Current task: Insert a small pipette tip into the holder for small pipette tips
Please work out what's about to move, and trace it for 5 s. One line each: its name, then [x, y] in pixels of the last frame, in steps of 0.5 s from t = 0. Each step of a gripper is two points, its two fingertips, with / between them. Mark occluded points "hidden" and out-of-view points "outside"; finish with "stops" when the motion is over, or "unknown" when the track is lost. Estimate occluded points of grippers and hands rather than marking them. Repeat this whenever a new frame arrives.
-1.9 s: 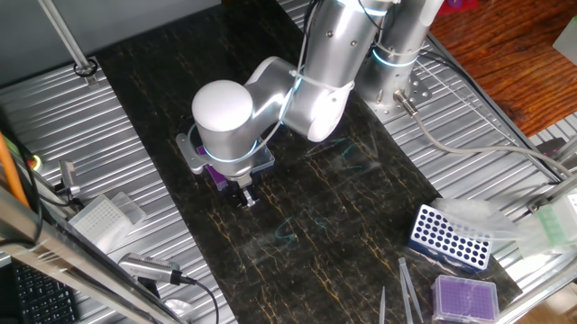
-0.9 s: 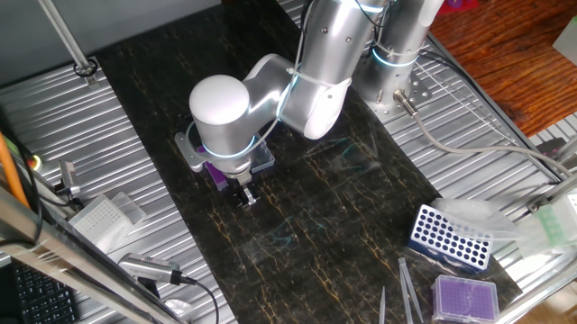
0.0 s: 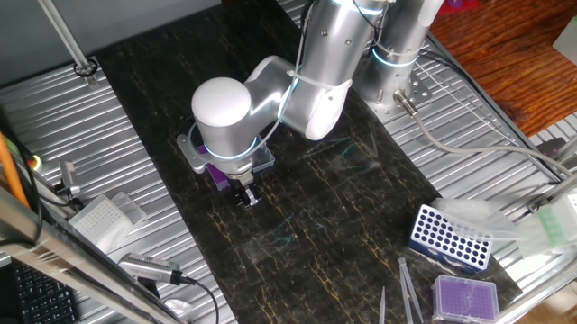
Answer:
small clear pipette tip: [243, 203] [243, 203] [243, 203] [243, 203] [243, 203] [243, 203] [243, 202] [241, 198] [240, 194] [238, 188] [237, 181]
gripper: [246, 200]/[245, 199] [246, 199]/[246, 199] [246, 199]/[246, 199] [248, 202]/[244, 197] [248, 201]/[246, 198] [247, 200]/[247, 199] [246, 198]/[246, 198] [245, 196]/[245, 195] [245, 191]/[244, 190] [241, 181]/[241, 180] [238, 175]/[237, 174]

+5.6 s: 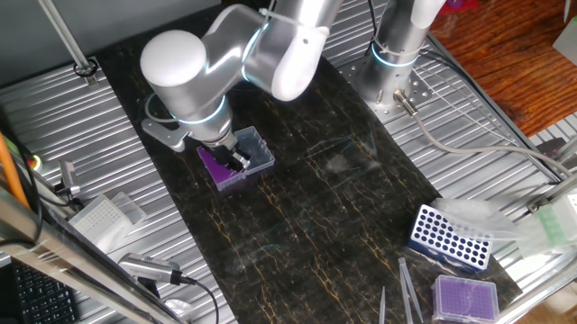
small clear pipette tip: [234, 173] [234, 163] [231, 151] [223, 148] [217, 146] hidden hidden hidden [217, 140] [219, 139] [223, 139]
gripper: [236, 169]/[235, 169] [235, 157]/[234, 156] [233, 147]/[232, 146] [219, 140]/[218, 140] [218, 141]/[217, 141] [218, 140]/[217, 140] [218, 142]/[217, 142] [218, 139]/[217, 139] [220, 136]/[218, 136] [220, 137]/[219, 137] [223, 140]/[222, 140]

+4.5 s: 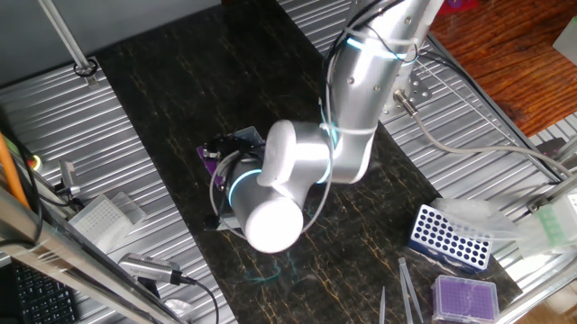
small clear pipette tip: [219, 139] [223, 139] [227, 139] [232, 141] [234, 142] [231, 142] [229, 145] [228, 147] stops
gripper: [220, 137]/[219, 137] [223, 140]/[222, 140] [227, 139]/[226, 139] [232, 138]/[231, 138] [233, 141]/[232, 141] [228, 142]/[227, 142] [226, 144]/[225, 144] [225, 146]/[224, 146] stops

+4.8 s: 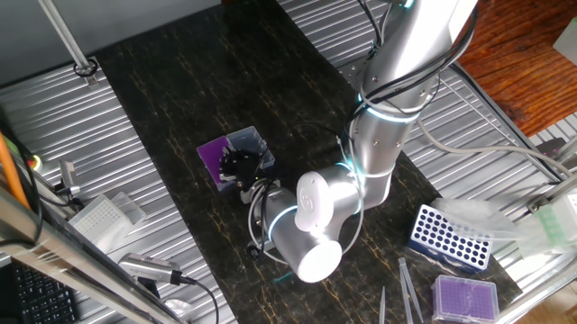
gripper: [225, 149]/[224, 150] [225, 149]/[224, 150] [225, 150]/[224, 151] [226, 149]/[222, 151] [230, 144]/[218, 148] [228, 139]/[223, 140] [229, 137]/[226, 136] stops

